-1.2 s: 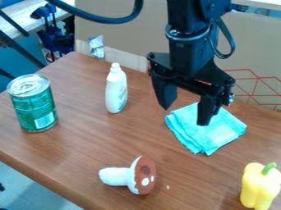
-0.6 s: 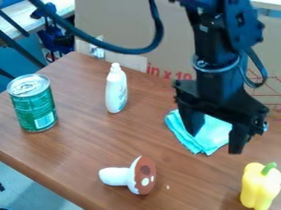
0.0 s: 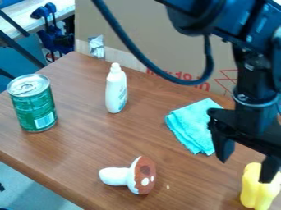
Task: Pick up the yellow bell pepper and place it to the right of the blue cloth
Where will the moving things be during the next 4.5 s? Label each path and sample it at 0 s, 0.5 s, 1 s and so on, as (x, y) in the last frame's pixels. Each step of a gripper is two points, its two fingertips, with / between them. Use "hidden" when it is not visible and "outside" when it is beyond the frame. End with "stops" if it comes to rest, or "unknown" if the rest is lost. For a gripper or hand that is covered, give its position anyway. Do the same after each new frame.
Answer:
yellow bell pepper: (260, 186) (260, 186) (259, 185) (259, 184) (261, 184) (270, 161) (279, 136) (279, 134) (277, 136) (275, 137)
black robot gripper: (224, 163)/(264, 182) (234, 171)/(275, 191) (239, 174)/(273, 192) (249, 176)/(268, 186) (256, 178)/(264, 181) (267, 155)/(272, 158) (279, 130)/(279, 133) (277, 123)/(279, 128) (270, 116)/(279, 125) (264, 111)/(279, 123)

